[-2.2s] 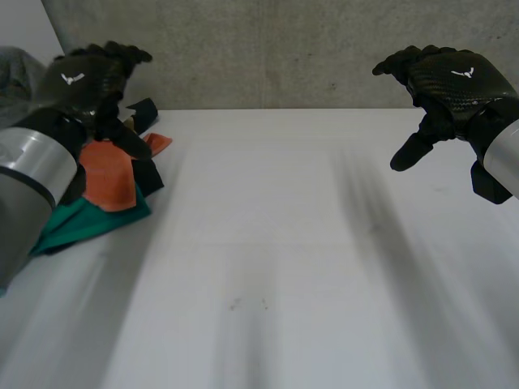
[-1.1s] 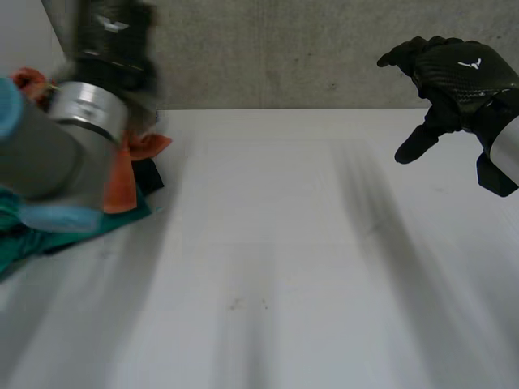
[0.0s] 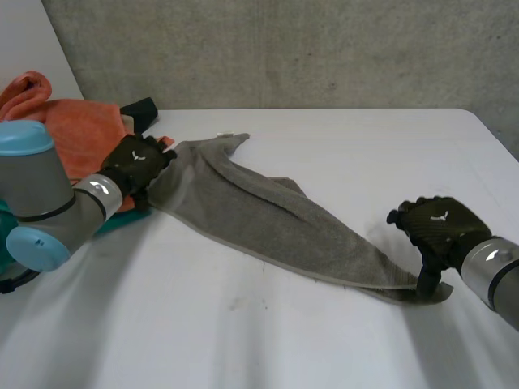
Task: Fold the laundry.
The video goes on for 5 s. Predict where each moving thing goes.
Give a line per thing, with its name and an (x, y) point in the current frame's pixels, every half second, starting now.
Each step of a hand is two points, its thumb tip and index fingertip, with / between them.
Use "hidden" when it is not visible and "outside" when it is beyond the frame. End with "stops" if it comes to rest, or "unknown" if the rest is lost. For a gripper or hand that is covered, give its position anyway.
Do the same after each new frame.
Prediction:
gray towel: (274, 219) (275, 219) (277, 218) (282, 218) (290, 218) (296, 211) (293, 184) (266, 165) (269, 180) (276, 198) (287, 188)
left robot hand: (144, 208)/(174, 154) (145, 206)/(174, 160) (166, 195)/(189, 159) (178, 197)/(198, 163) (185, 200)/(204, 162) (163, 179)/(184, 138) (168, 138)/(179, 98) (161, 175)/(174, 139) (169, 215)/(187, 176) (178, 255)/(203, 214) (178, 221)/(200, 180)
right robot hand: (423, 295)/(388, 220) (416, 283)/(394, 244) (417, 267)/(398, 229) (421, 258)/(402, 222) (430, 247)/(411, 213) (465, 217)/(436, 185) (440, 151)/(422, 114) (425, 190)/(406, 153) (434, 212)/(417, 178) (444, 232)/(429, 202) (458, 198)/(443, 167)

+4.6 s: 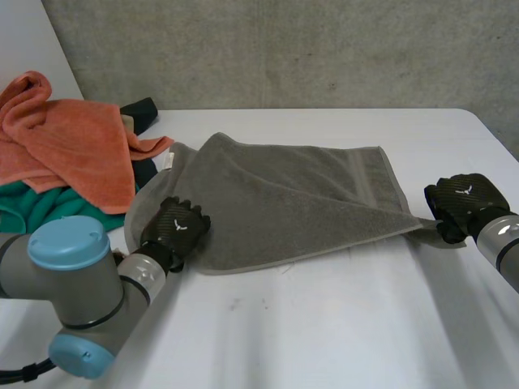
gray towel: (277, 203) (291, 182) (305, 162) (298, 184) (299, 222) (315, 225) (306, 216) (298, 217) (296, 216) (298, 217) (356, 225)
left robot hand: (180, 266)/(207, 224) (177, 204)/(197, 163) (175, 142)/(187, 101) (174, 188)/(192, 149) (174, 260)/(201, 225) (188, 236)/(207, 203) (178, 195)/(198, 148) (152, 183)/(172, 130) (141, 181)/(156, 129) (146, 196)/(165, 136) (151, 204)/(172, 135)
right robot hand: (447, 238)/(433, 208) (463, 183)/(447, 150) (479, 127)/(461, 93) (474, 193)/(451, 158) (482, 275)/(452, 240) (464, 227)/(439, 195) (437, 186)/(413, 139) (445, 220)/(418, 161) (452, 252)/(428, 200) (458, 245)/(441, 209) outside

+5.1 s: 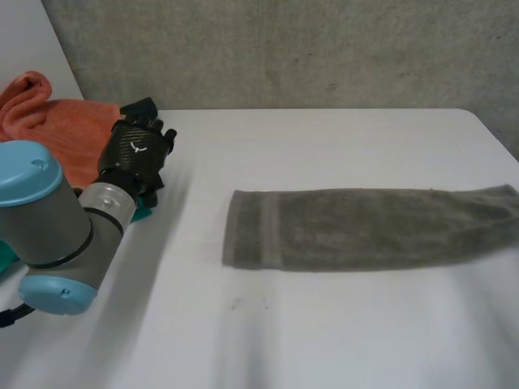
gray towel: (381, 229) (308, 226) (306, 230) (301, 229) (272, 232) (271, 233) (270, 234) (321, 217) (384, 196) (448, 174) (470, 171)
left robot hand: (152, 203)/(173, 133) (161, 199)/(181, 123) (232, 202)/(259, 124) (222, 211)/(245, 135) (192, 197)/(207, 118) (246, 231)/(267, 159) (242, 205)/(278, 129) (245, 203)/(287, 124) (249, 207)/(294, 126) (254, 212)/(302, 128) (248, 205)/(295, 118)
right robot hand: outside (278, 224)/(243, 190) (359, 235)/(328, 174) (379, 254)/(350, 216) (264, 265)/(221, 214) (317, 246)/(296, 184) (339, 252)/(326, 187) (381, 234)/(375, 177) (429, 208)/(429, 163) (477, 183)/(483, 149) outside

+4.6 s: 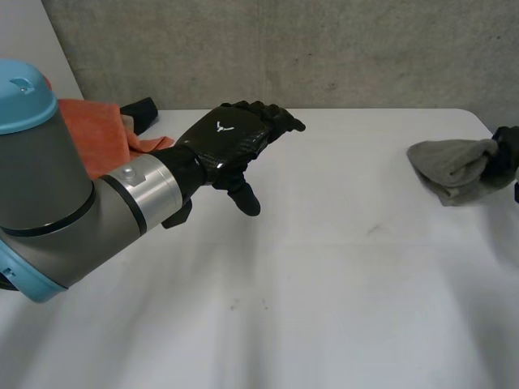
gray towel: (461, 170) (472, 172) (484, 173) stops
orange towel: (73, 144) (73, 144) (73, 144) (73, 144) (96, 147) (195, 168) (239, 218) (247, 229) (261, 236) (242, 216) (257, 185)
left robot hand: (255, 212)/(303, 128) (246, 203)/(292, 115) (237, 194)/(282, 103) (108, 124)/(125, 53) (114, 163)/(132, 131) (211, 149)/(230, 111) (160, 184)/(186, 120) (110, 237)/(138, 186) (128, 225)/(152, 190) (101, 146)/(120, 103) (105, 132)/(113, 93)
right robot hand: (487, 178)/(494, 146) outside outside (422, 146)/(393, 74) (385, 231)/(348, 164) (402, 228)/(369, 160) (390, 276)/(355, 207) (366, 293)/(344, 251) (441, 219)/(412, 182) (319, 293)/(294, 227) (408, 195)/(388, 157)

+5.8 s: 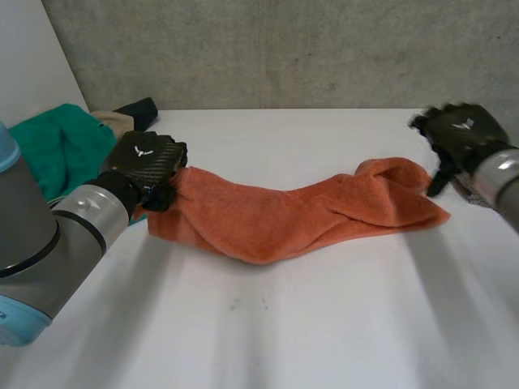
orange towel: (290, 213) (286, 210) (291, 213) (310, 226) (318, 219) (251, 4) (285, 144) (305, 220) (309, 235) (302, 227) (302, 225)
left robot hand: (170, 200)/(182, 166) (169, 191)/(181, 155) (163, 197)/(176, 161) (152, 227)/(166, 193) (142, 218)/(156, 186) (101, 18)/(109, 0) (131, 182)/(146, 153) (139, 255)/(159, 221) (140, 247)/(159, 209) (148, 218)/(165, 175) (144, 237)/(169, 180)
right robot hand: (431, 193)/(412, 123) (430, 208)/(414, 158) (445, 222)/(428, 185) (482, 236)/(457, 203) (502, 213)/(474, 183) outside (463, 237)/(439, 205) (487, 246)/(459, 215) (490, 235)/(462, 204) (448, 197)/(427, 162) (455, 218)/(418, 168)

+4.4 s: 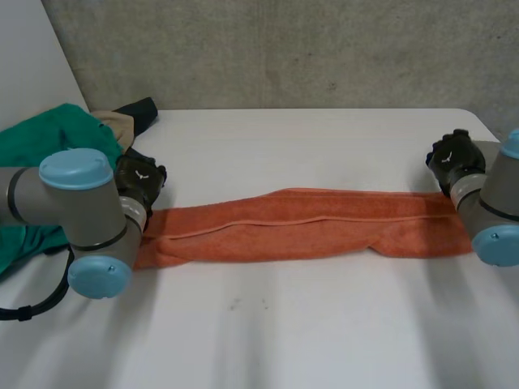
orange towel: (302, 227) (302, 226) (299, 225) (298, 225) (298, 225) (298, 225) (298, 225) (298, 224) (298, 222) (322, 226) (359, 231)
left robot hand: (148, 215)/(165, 174) (144, 233)/(168, 179) (155, 191)/(169, 135) (158, 193)/(179, 139) (154, 174)/(174, 118) (164, 189)/(188, 130) (185, 202)/(211, 147) (183, 191)/(206, 137) (172, 206)/(197, 146) (169, 234)/(198, 169) (160, 228)/(189, 159)
right robot hand: (447, 193)/(429, 160) (454, 214)/(420, 167) (441, 177)/(420, 126) (429, 189)/(405, 138) (431, 176)/(412, 121) (438, 194)/(416, 138) (419, 211)/(395, 159) (414, 191)/(396, 137) (440, 210)/(424, 156) (465, 260)/(448, 215) outside

